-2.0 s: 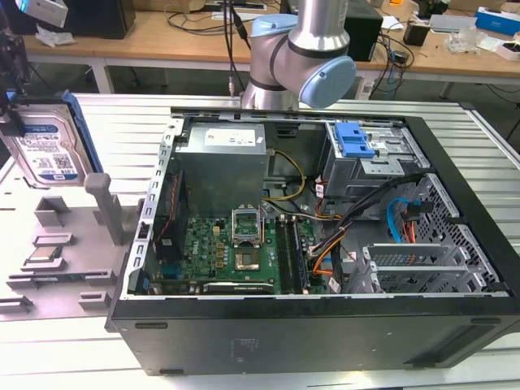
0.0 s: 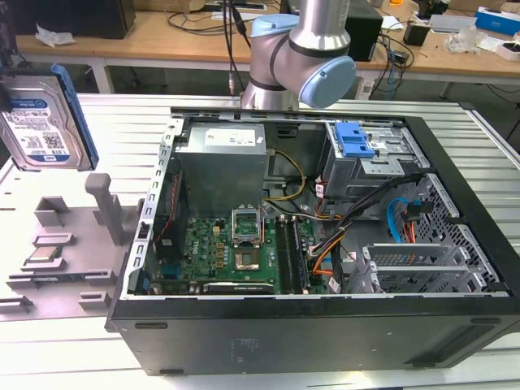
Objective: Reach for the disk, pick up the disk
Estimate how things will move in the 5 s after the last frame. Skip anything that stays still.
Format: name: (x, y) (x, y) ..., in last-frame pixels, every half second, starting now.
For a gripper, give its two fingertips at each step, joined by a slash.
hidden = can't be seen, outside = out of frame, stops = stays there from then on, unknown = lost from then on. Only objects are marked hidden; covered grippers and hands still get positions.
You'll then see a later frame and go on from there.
hard disk in blue caddy: (38, 121) (34, 111) (30, 100) (25, 90) (20, 76) (17, 68) (12, 53) (29, 50) (53, 51) (79, 51) (108, 52)
black two-finger gripper: (2, 109)/(6, 101) outside outside outside outside outside outside outside (10, 32)/(16, 27) (36, 33)/(43, 28) (70, 34)/(75, 29)

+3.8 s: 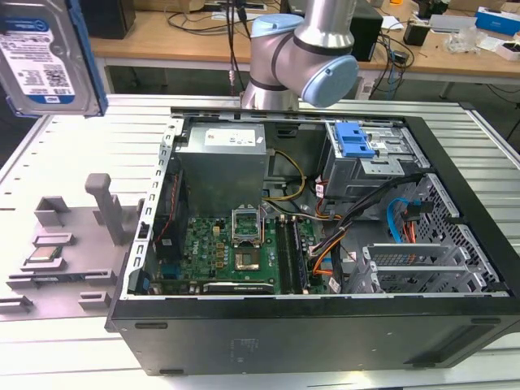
hard disk in blue caddy: (43, 50) (69, 51) (96, 52) (125, 52) (151, 53) (176, 54) (192, 55) (219, 56) (243, 56) (265, 57) (287, 58)
black two-finger gripper: (0, 32)/(5, 27) (26, 33)/(32, 27) (56, 34)/(61, 28) (91, 35)/(95, 30) (121, 36)/(125, 31) (148, 37)/(151, 32) (165, 38)/(167, 32) (195, 39)/(196, 34) (221, 40)/(222, 35) (245, 41)/(245, 35) (269, 42)/(269, 36)

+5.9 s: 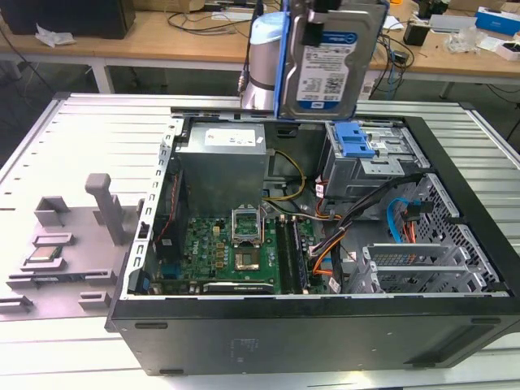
hard disk in blue caddy: (327, 59) (345, 60) (364, 61) (383, 62) (396, 62) (408, 63) (411, 63) (412, 64) (415, 67) (418, 71) (421, 75)
black two-finger gripper: (312, 44)/(310, 37) (332, 45)/(330, 38) (353, 46)/(350, 39) (373, 47)/(370, 40) (387, 48)/(384, 41) (400, 49)/(396, 42) (403, 49)/(399, 42) (404, 49)/(400, 43) (407, 52)/(403, 46) (410, 56)/(406, 50) (413, 61)/(409, 53)

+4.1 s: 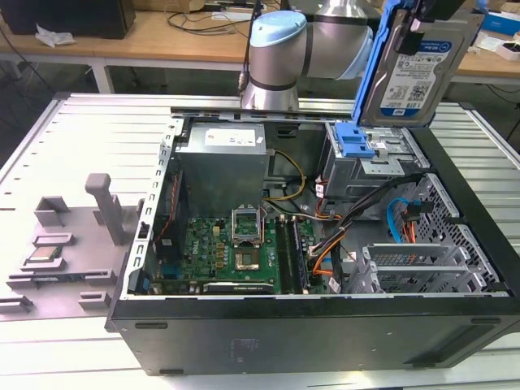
hard disk in blue caddy: (415, 67) (419, 72) (422, 76) (425, 79) (427, 83) (430, 86) (432, 89) (435, 91) (437, 94) (439, 97) (442, 100)
black two-finger gripper: (407, 53)/(403, 46) (411, 57)/(407, 50) (414, 61)/(410, 54) (417, 65)/(412, 57) (419, 68)/(415, 61) (422, 71)/(417, 64) (424, 74)/(420, 67) (427, 77)/(422, 70) (429, 80)/(425, 72) (432, 83)/(427, 75) (435, 86)/(430, 78)

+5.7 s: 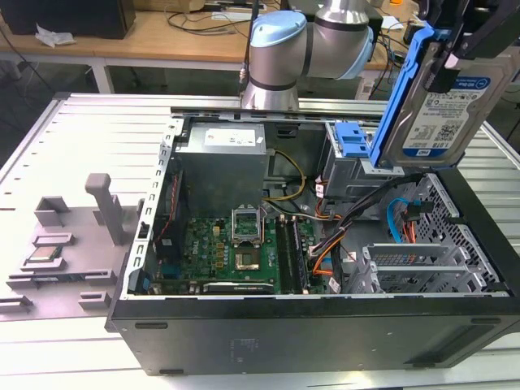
hard disk in blue caddy: (445, 104) (447, 107) (450, 110) (452, 113) (455, 117) (458, 121) (461, 125) (464, 130) (467, 135) (471, 144) (474, 153)
black two-finger gripper: (438, 90)/(432, 82) (440, 93)/(434, 85) (442, 97)/(437, 88) (446, 101)/(440, 92) (449, 105)/(443, 96) (452, 109)/(446, 99) (454, 113)/(448, 103) (457, 118)/(451, 108) (461, 124)/(454, 113) (465, 133)/(458, 122) (470, 143)/(463, 132)

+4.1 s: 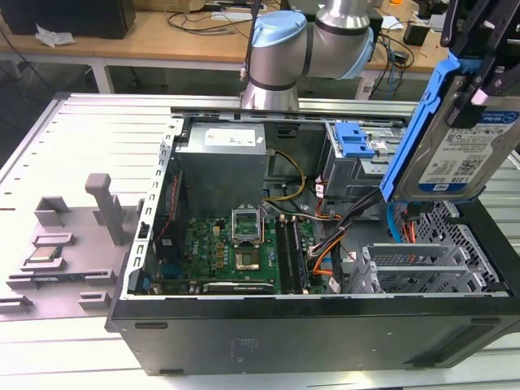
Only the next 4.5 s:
hard disk in blue caddy: (468, 136) (471, 145) (475, 154) (478, 163) (481, 172) (483, 179) (484, 185) (479, 195) (469, 207) (462, 213)
black two-finger gripper: (461, 125)/(455, 115) (466, 135)/(459, 124) (470, 145)/(464, 134) (475, 155)/(468, 143) (479, 165)/(472, 152) (481, 172)/(473, 159) (483, 178)/(475, 166) (479, 189)/(472, 176) (470, 202)/(463, 189) (462, 208)/(455, 195)

